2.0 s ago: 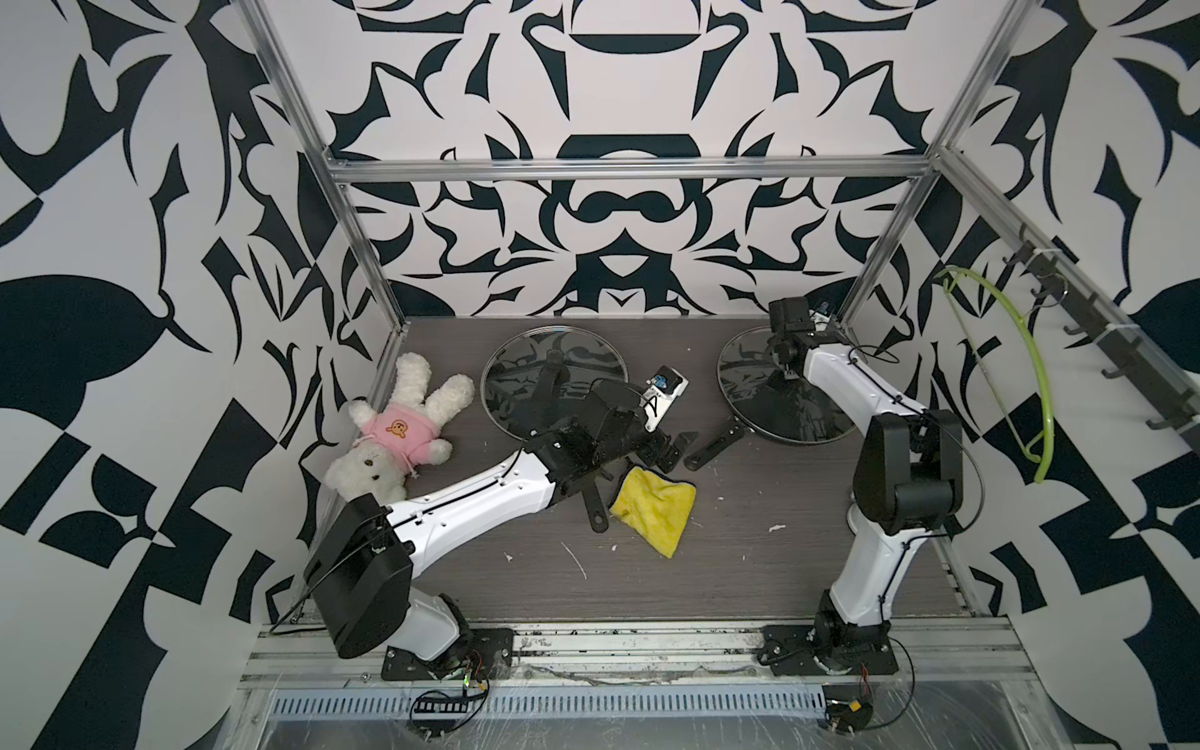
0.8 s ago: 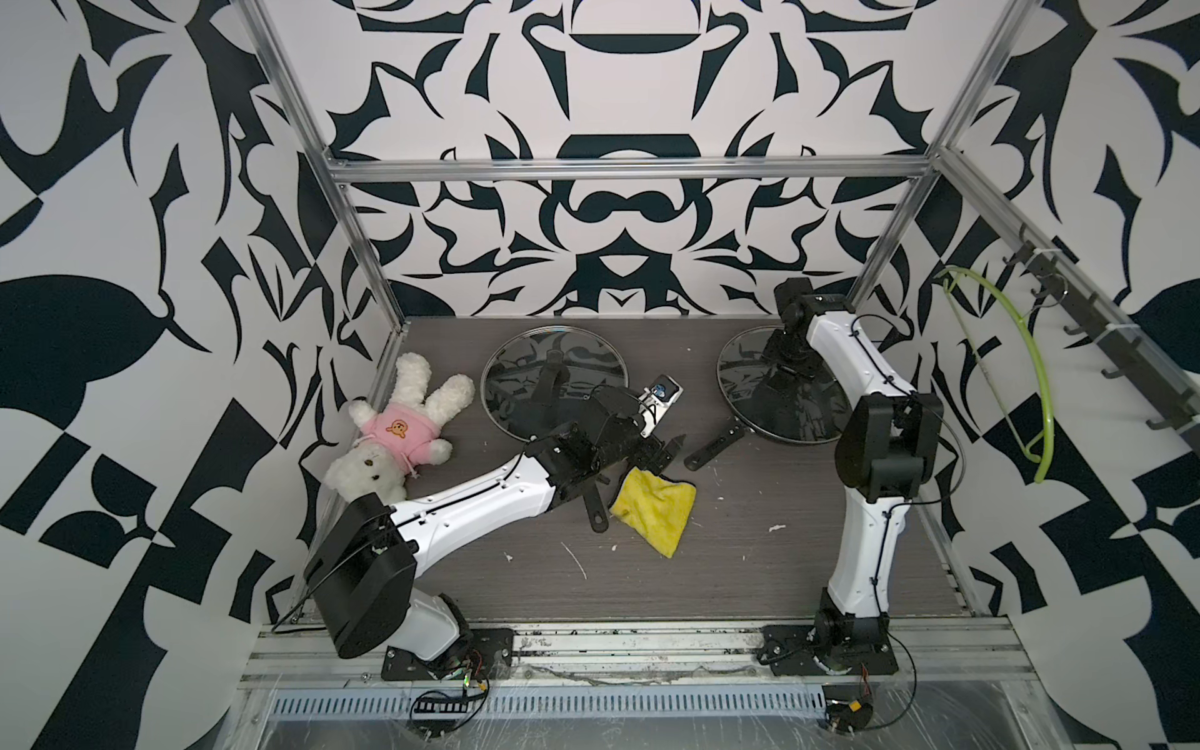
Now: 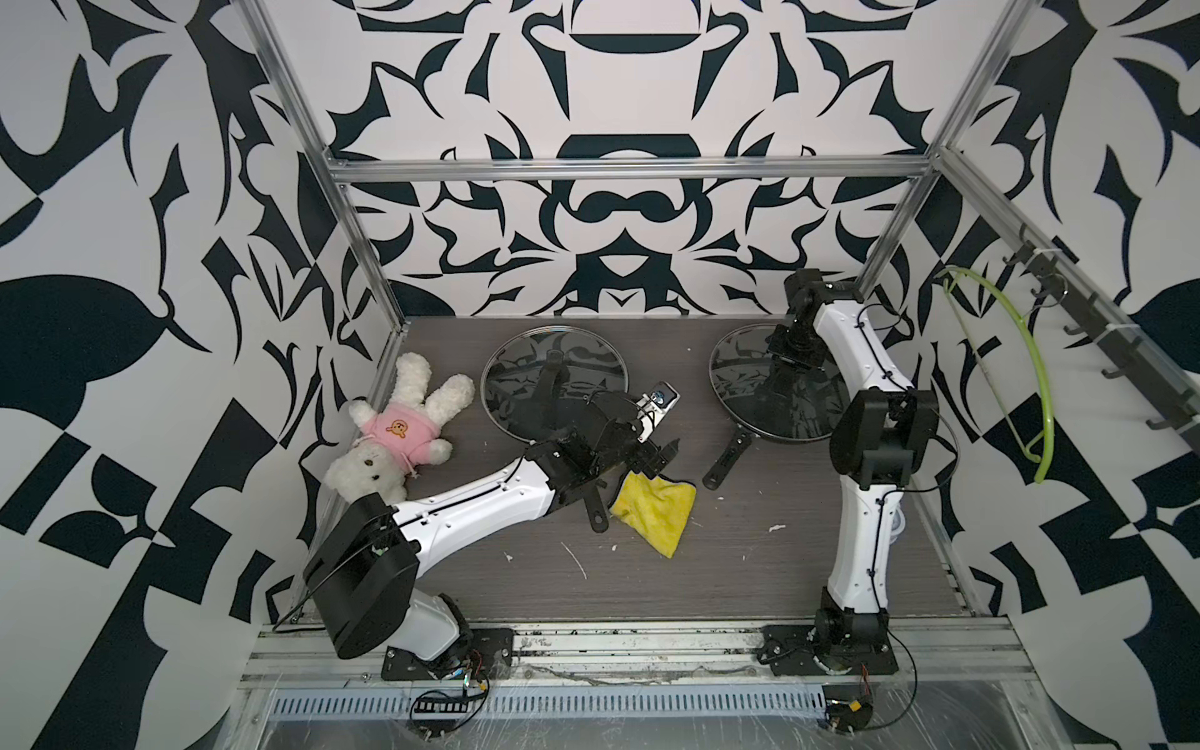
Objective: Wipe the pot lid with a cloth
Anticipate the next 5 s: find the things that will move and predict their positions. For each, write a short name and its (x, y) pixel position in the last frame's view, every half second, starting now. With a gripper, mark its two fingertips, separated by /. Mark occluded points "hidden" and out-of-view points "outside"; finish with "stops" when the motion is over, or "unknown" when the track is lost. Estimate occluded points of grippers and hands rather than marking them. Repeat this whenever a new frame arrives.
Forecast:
glass pot lid: (780, 382) (753, 382) (748, 382) (750, 382) (750, 382) (757, 369) (765, 352) (770, 365) (770, 368) (765, 366) (752, 359)
black frying pan: (774, 390) (751, 390) stops
yellow cloth: (654, 508) (654, 508) (654, 508) (654, 508) (654, 508) (654, 508) (654, 508) (656, 512) (662, 505) (671, 490) (672, 466)
left gripper: (677, 442)/(654, 474) (677, 446)/(654, 478) (677, 446)/(654, 478) (677, 446)/(654, 478) (677, 446)/(654, 478) (680, 449)/(657, 481) (684, 471)/(662, 497) (688, 496)/(671, 517) (690, 494)/(675, 514) (690, 472)/(675, 495) (682, 447)/(669, 470)
right gripper: (778, 364)/(795, 369) (748, 367)/(767, 371) (744, 371)/(763, 375) (744, 371)/(763, 375) (746, 371)/(765, 375) (753, 357)/(768, 363) (765, 336)/(771, 352) (770, 348)/(775, 366) stops

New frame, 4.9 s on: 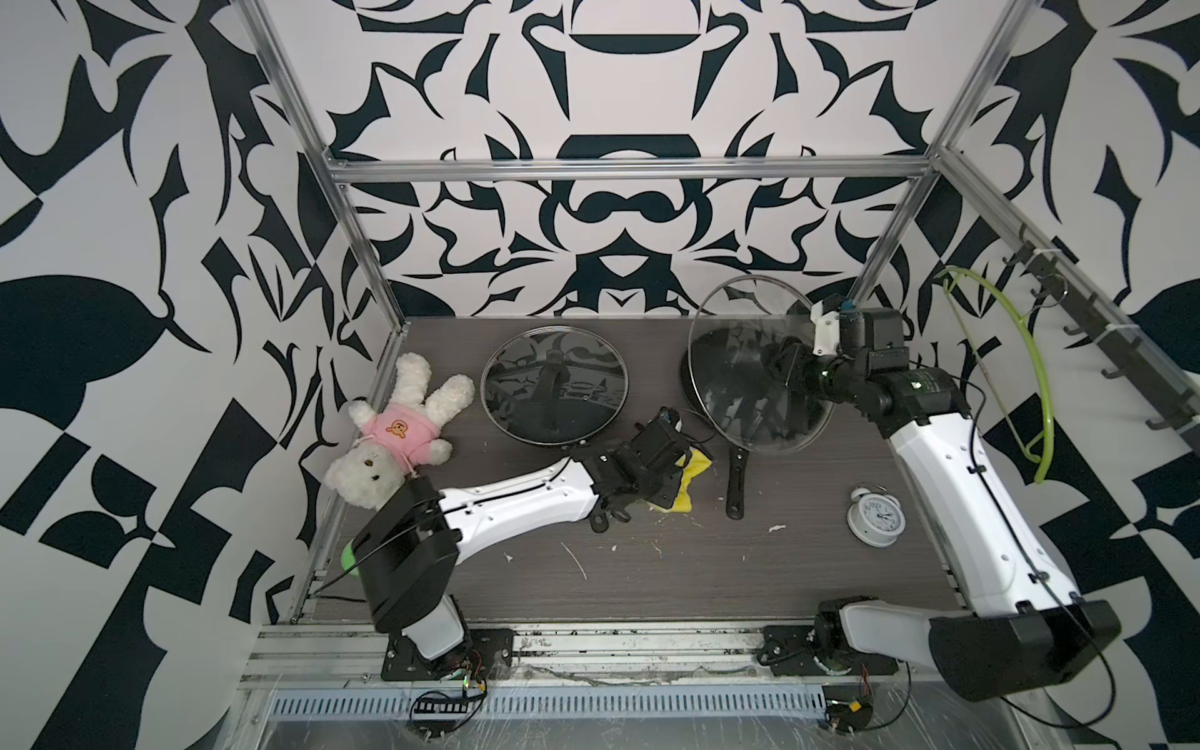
glass pot lid: (761, 364) (717, 340) (681, 322) (665, 319) (659, 325) (654, 331) (658, 329) stops
yellow cloth: (679, 478) (647, 420) (633, 380) (638, 360) (635, 327) (632, 294) (627, 300) (636, 349) (646, 377) (651, 351) (647, 294)
left gripper: (690, 456)/(675, 480) (652, 412)/(643, 430) (633, 382)/(628, 395) (637, 361)/(634, 375) (635, 328)/(634, 341) (634, 294)/(634, 307) (628, 300)/(628, 312) (637, 348)/(636, 359) (650, 376)/(648, 388) (654, 347)/(652, 361) (648, 298)/(649, 310)
right gripper: (780, 358)/(782, 377) (735, 337)/(736, 353) (698, 320)/(698, 334) (681, 316)/(681, 329) (677, 322)/(677, 335) (674, 329)/(674, 342) (681, 327)/(681, 342) (678, 324)/(678, 339) stops

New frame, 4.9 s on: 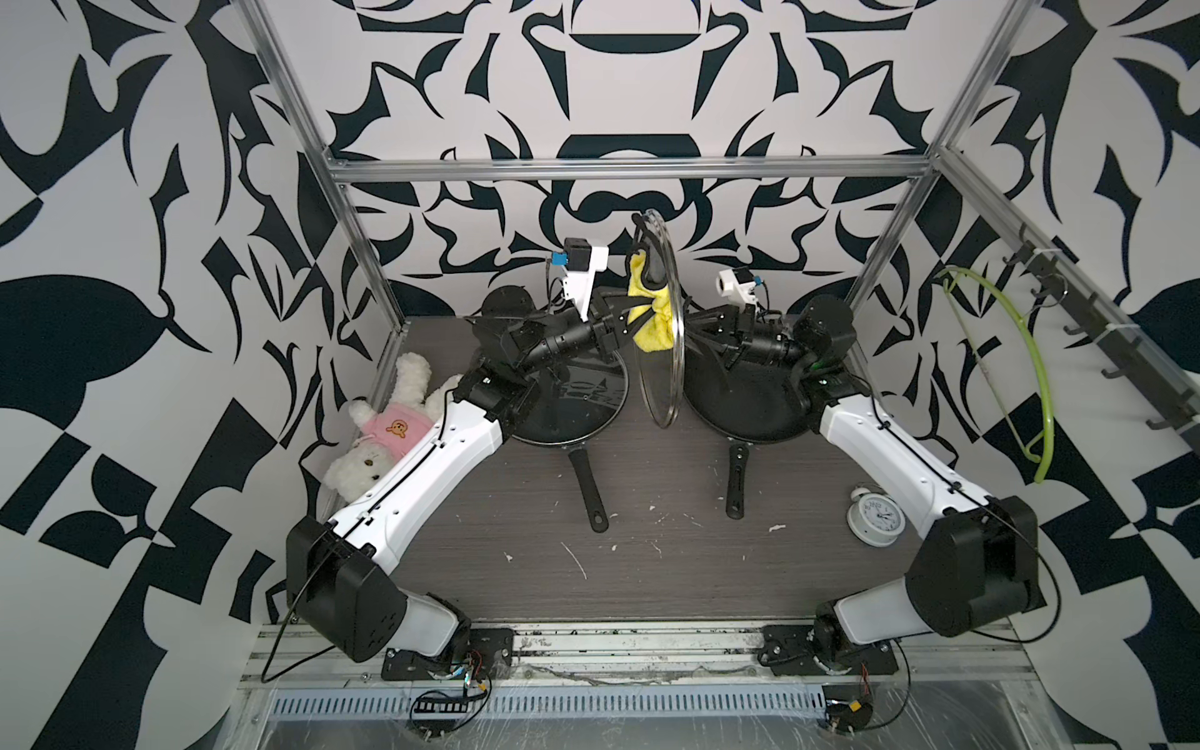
glass pot lid: (660, 319) (656, 322) (655, 321) (654, 321) (652, 319) (652, 317) (652, 317) (651, 315) (649, 320) (674, 328) (683, 333)
yellow cloth: (651, 298) (632, 276) (639, 337) (643, 369) (642, 329) (634, 281) (633, 320) (640, 357) (615, 364) (608, 351) (652, 366)
left gripper: (652, 304)/(652, 315) (632, 277)/(634, 289) (639, 336)/(638, 349) (644, 367)/(643, 381) (644, 328)/(644, 341) (635, 280)/(637, 292) (633, 320)/(633, 332) (640, 356)/(639, 371) (617, 364)/(614, 379) (606, 352)/(603, 369) (648, 363)/(647, 381)

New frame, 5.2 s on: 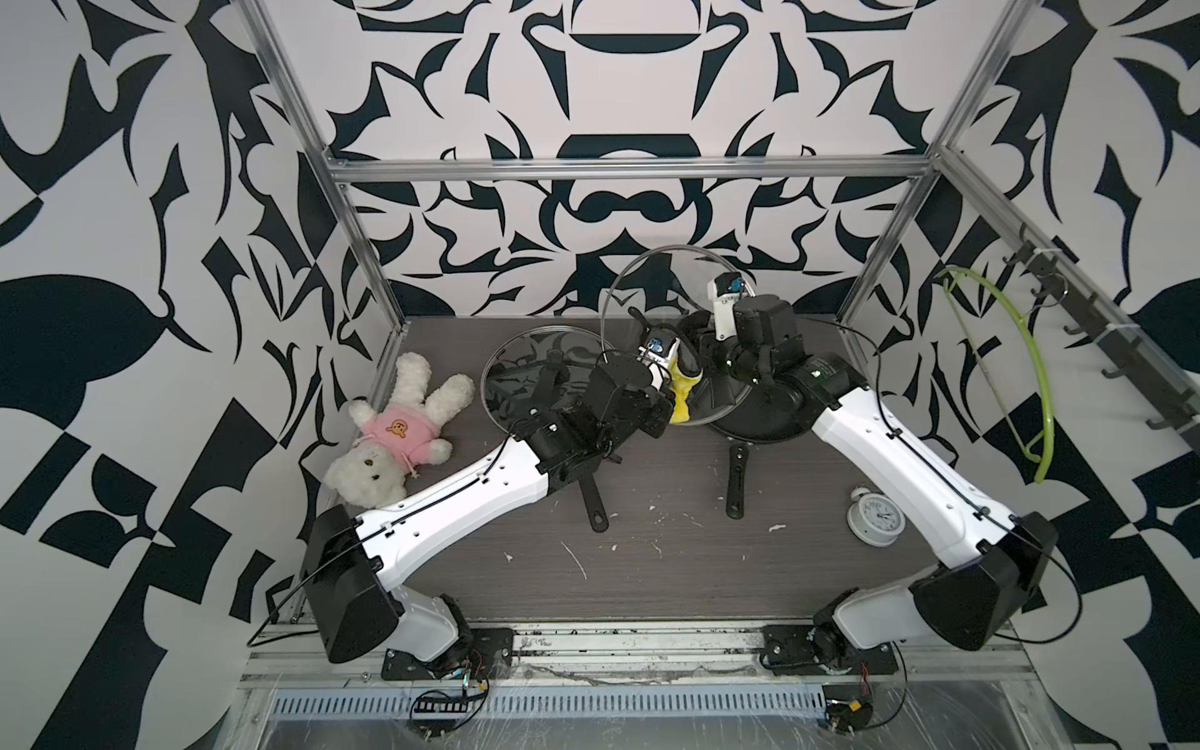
glass pot lid: (679, 336) (696, 332) (690, 358) (669, 403) (660, 397) (666, 379) (687, 343) (695, 320) (699, 312) (691, 345) (675, 401)
yellow cloth: (677, 381) (666, 364) (649, 319) (682, 330) (678, 334) (658, 332) (651, 344) (682, 380) (675, 378) (642, 342) (658, 332)
left gripper: (673, 375)/(673, 394) (662, 360)/(662, 379) (643, 315)/(643, 332) (677, 326)/(673, 343) (672, 330)/(668, 347) (653, 329)/(651, 346) (648, 341)/(646, 358) (679, 372)/(676, 390) (672, 371)/(669, 390) (640, 338)/(638, 355) (658, 328)/(653, 345)
right gripper: (684, 324)/(686, 343) (692, 324)/(694, 343) (688, 354)/(690, 373) (677, 397)/(681, 414) (668, 393)/(671, 410) (670, 376)/(674, 393) (684, 341)/(688, 358) (694, 316)/(696, 334) (698, 307)/(699, 325) (689, 341)/(692, 360) (680, 396)/(684, 413)

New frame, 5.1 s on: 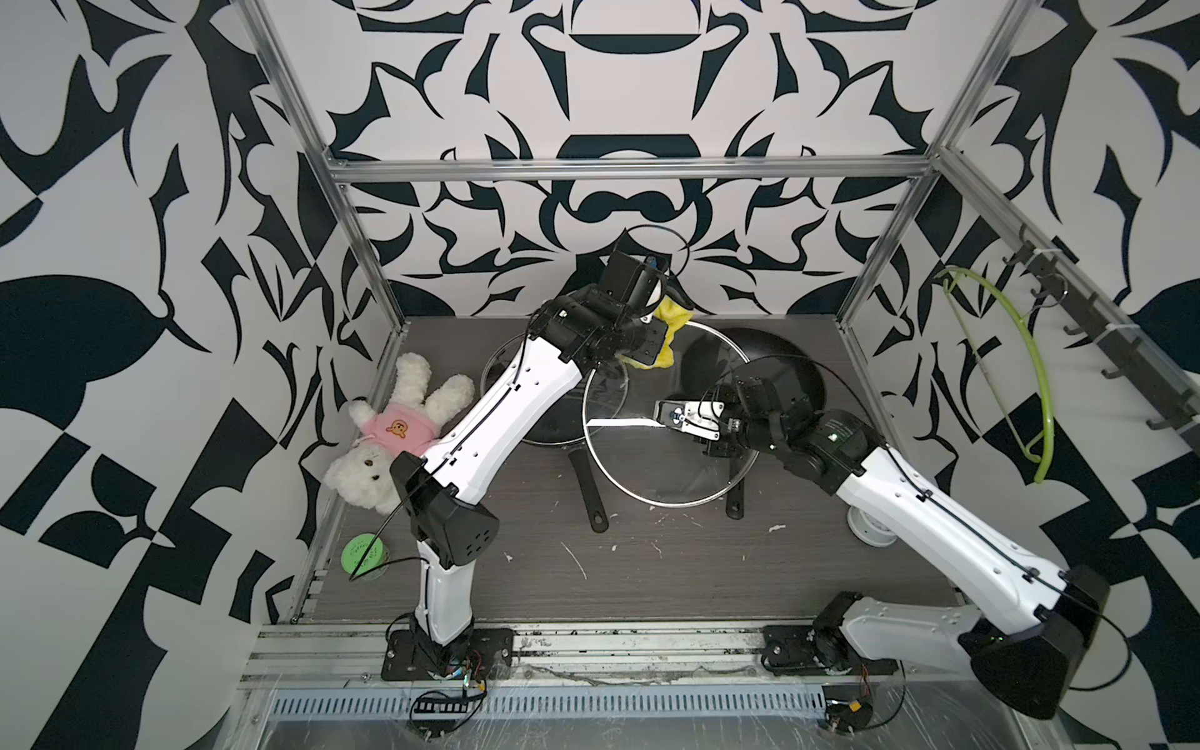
glass pot lid: (671, 412) (660, 422) (662, 400) (686, 374) (694, 349) (691, 344) (683, 371) (667, 413) (656, 418) (672, 396) (689, 368)
yellow cloth: (664, 332) (696, 363) (669, 351) (645, 367) (669, 404) (669, 408) (656, 380) (658, 357) (669, 361) (651, 361) (651, 374)
left gripper: (664, 328)/(658, 345) (703, 361)/(692, 378) (673, 349)/(664, 366) (646, 363)/(641, 379) (669, 397)/(663, 414) (669, 399)/(662, 417) (657, 374)/(651, 391) (661, 353)/(654, 370) (673, 357)/(664, 374) (654, 358)/(647, 375) (652, 369)/(646, 386)
right gripper: (679, 407)/(682, 424) (668, 417)/(671, 434) (669, 396)/(673, 413) (687, 371)/(691, 388) (692, 345)/(695, 364) (692, 338)/(694, 357) (686, 366)/(688, 384) (674, 408)/(677, 425) (663, 412)/(667, 429) (676, 392)/(680, 409) (690, 365)/(693, 382)

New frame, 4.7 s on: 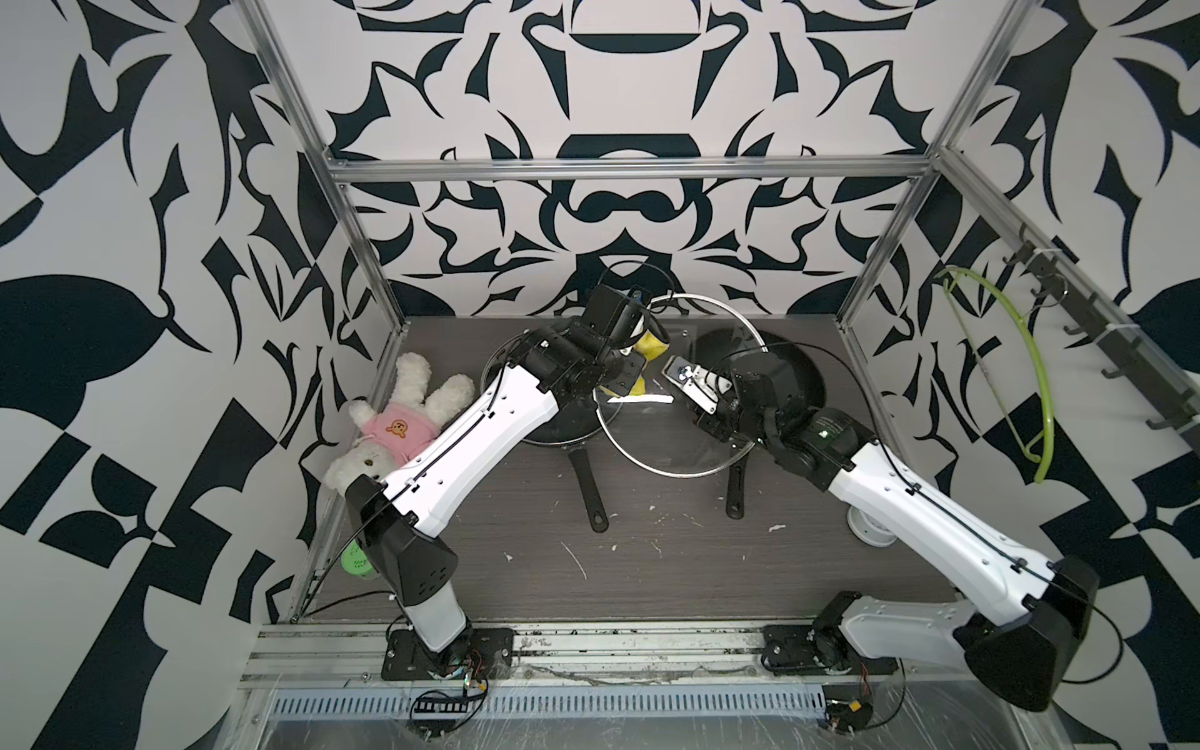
glass pot lid: (682, 384) (694, 357) (704, 341) (696, 378) (678, 414) (672, 410) (719, 361) (733, 345) (761, 350) (777, 352) (779, 352)
yellow cloth: (639, 360) (659, 383) (669, 393) (660, 365) (677, 368) (663, 361) (666, 395) (681, 411) (676, 438) (667, 465) (662, 482)
left gripper: (641, 356)/(636, 373) (659, 377)/(653, 394) (667, 386)/(662, 403) (659, 361)/(654, 378) (679, 364)/(670, 381) (664, 356)/(655, 373) (664, 390)/(657, 406) (679, 405)/(669, 422) (675, 432)/(666, 449) (674, 458)/(662, 475) (681, 466)/(665, 490)
right gripper: (684, 382)/(688, 399) (694, 353)/(696, 371) (701, 336)/(704, 355) (697, 374)/(701, 392) (684, 410)/(688, 427) (678, 406)/(682, 423) (716, 359)/(720, 378) (731, 341)/(735, 360) (762, 344)/(764, 362) (779, 345)/(781, 364) (781, 345)/(783, 364)

